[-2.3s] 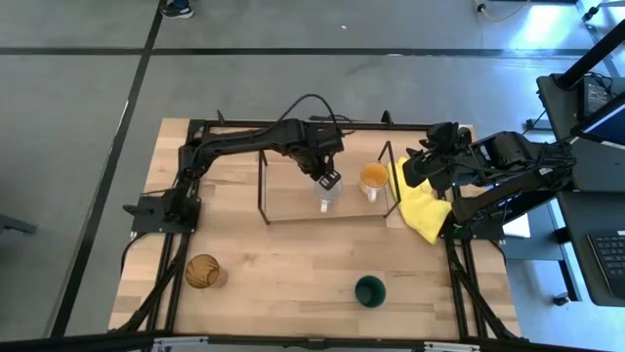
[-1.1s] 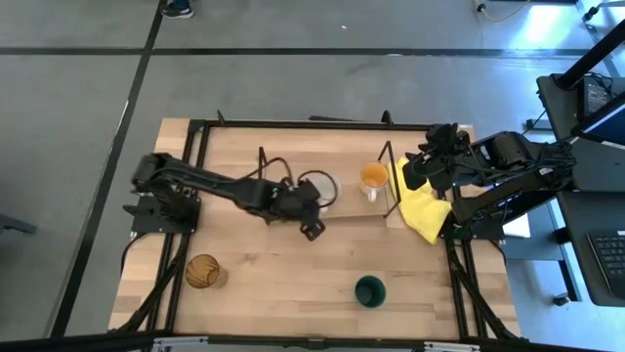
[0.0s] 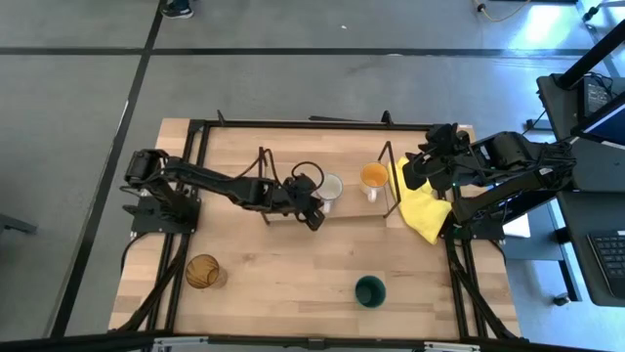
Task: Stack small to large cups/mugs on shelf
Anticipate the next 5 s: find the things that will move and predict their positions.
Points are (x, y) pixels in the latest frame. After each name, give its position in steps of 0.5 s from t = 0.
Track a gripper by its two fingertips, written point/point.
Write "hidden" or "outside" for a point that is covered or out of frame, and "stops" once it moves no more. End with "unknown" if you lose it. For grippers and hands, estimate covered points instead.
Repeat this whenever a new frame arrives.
white mug: (328, 192) (330, 192) (331, 186) (332, 185) (332, 185) (334, 185) (337, 185) (341, 185) stops
robot's left gripper: (321, 202)/(323, 205) (327, 209)/(329, 212) (327, 201)/(328, 204) (325, 205)/(327, 207) (313, 193)/(315, 196) (318, 185)/(321, 187) (323, 183)/(325, 186) (324, 183)/(326, 186) (325, 182)/(327, 184) (323, 183)/(325, 185) (315, 206)/(317, 209)

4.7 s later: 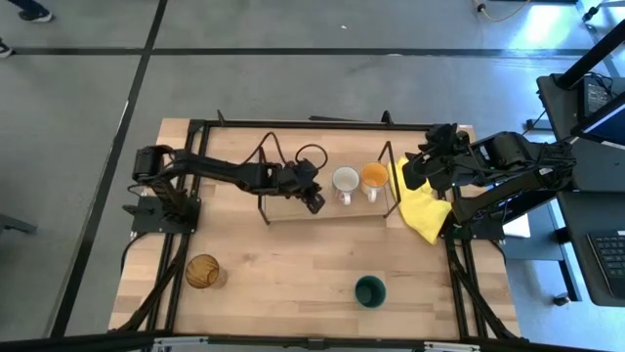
dark green cup: (370, 291) (370, 291) (370, 291) (370, 291) hidden hidden hidden hidden (322, 207) (313, 195) (312, 190)
robot's left gripper: (319, 187)/(321, 189) (310, 213)/(311, 216) (289, 225)/(290, 229) (283, 229)/(283, 232) (280, 230)/(280, 234) (279, 230)/(279, 234) (279, 230)/(279, 234) (276, 225)/(277, 228) (275, 223)/(276, 227) (276, 220)/(277, 223) (276, 218)/(278, 221)
robot's right gripper: (406, 155)/(418, 147) (395, 180)/(403, 170) (392, 270)/(394, 257) (379, 282)/(385, 266) (374, 285)/(380, 268) (373, 282)/(377, 271) (366, 275)/(366, 274) (344, 242)/(344, 242) (332, 183)/(332, 182) (315, 181)/(315, 181) (321, 175)/(321, 175)

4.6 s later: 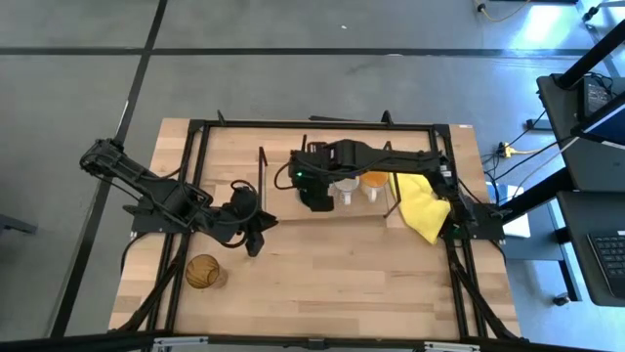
robot's right gripper: (311, 179)/(311, 179) (321, 175)/(321, 175) (322, 170)/(322, 170) (326, 175)/(327, 174) (327, 174)/(327, 173) (319, 178)/(323, 172) (320, 176)/(322, 174) (321, 174)/(321, 174) (320, 174)/(321, 173) stops

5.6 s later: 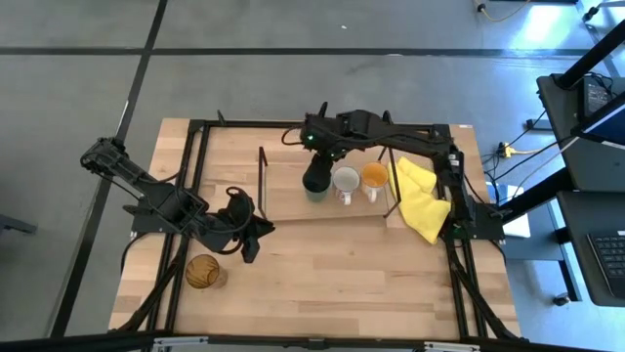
amber glass tumbler: (205, 272) (205, 272) (205, 272) (205, 272) (205, 272) (204, 271) (204, 271) (203, 272) (206, 274) (218, 271) (253, 250)
robot's left gripper: (273, 225)/(274, 229) (267, 238)/(268, 242) (219, 242)/(218, 246) (196, 259)/(196, 262) (193, 251)/(195, 258) (193, 250)/(195, 257) (196, 249)/(199, 256) (200, 252)/(202, 260) (200, 260)/(201, 263) (213, 257)/(213, 258) (244, 233)/(244, 233)
robot's right gripper: (318, 162)/(322, 154) (295, 200)/(294, 189) (336, 196)/(338, 185) (331, 210)/(332, 198) (333, 220)/(334, 208) (333, 218)/(334, 206) (333, 218)/(335, 206) (339, 220)/(341, 208) (347, 225)/(349, 213) (352, 231)/(353, 219) (368, 229)/(371, 217)

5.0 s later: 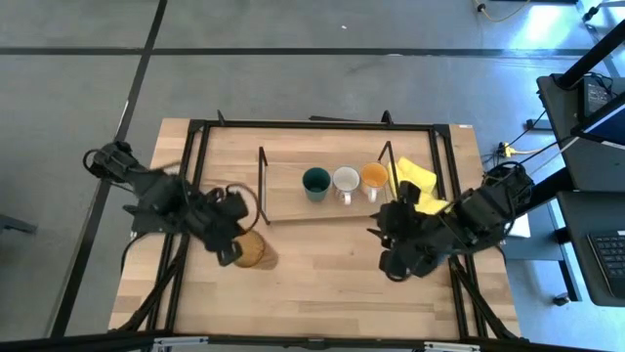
amber glass tumbler: (253, 250) (280, 202) (282, 184) stops
robot's left gripper: (244, 233)/(244, 233) (271, 187)/(271, 187) (277, 170)/(277, 170) (281, 171)/(281, 171) (280, 167)/(281, 169) (279, 173)/(280, 175) (279, 173)/(280, 174) (275, 171)/(275, 172) (275, 170)/(275, 172) (269, 142)/(270, 144) (189, 140)/(188, 142)
robot's right gripper: (368, 229)/(371, 217) (371, 228)/(375, 217) (370, 228)/(375, 217) (370, 229)/(375, 218) (370, 229)/(375, 218) (370, 229)/(375, 218) (370, 229)/(375, 218) (370, 229)/(375, 218) (370, 229)/(375, 218) (367, 196)/(372, 184) (419, 200)/(416, 187)

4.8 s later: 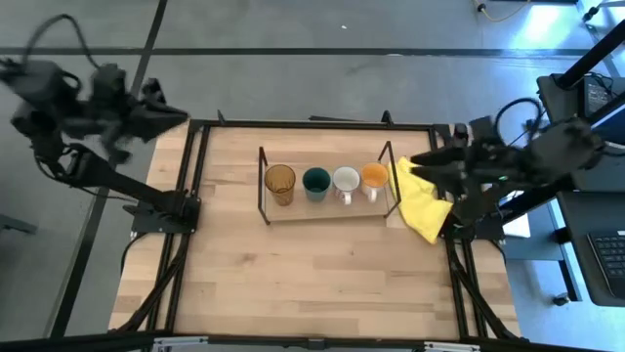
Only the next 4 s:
robot's left gripper: (198, 117)/(197, 119) (221, 193)/(219, 195) (194, 177)/(193, 179) (224, 189)/(223, 191) (230, 182)/(230, 184) (228, 195)/(228, 196) stops
robot's right gripper: (406, 173)/(406, 162) (390, 241)/(387, 227) (441, 215)/(434, 204) (438, 233)/(431, 223) (413, 233)/(408, 224) (409, 251)/(404, 242) stops

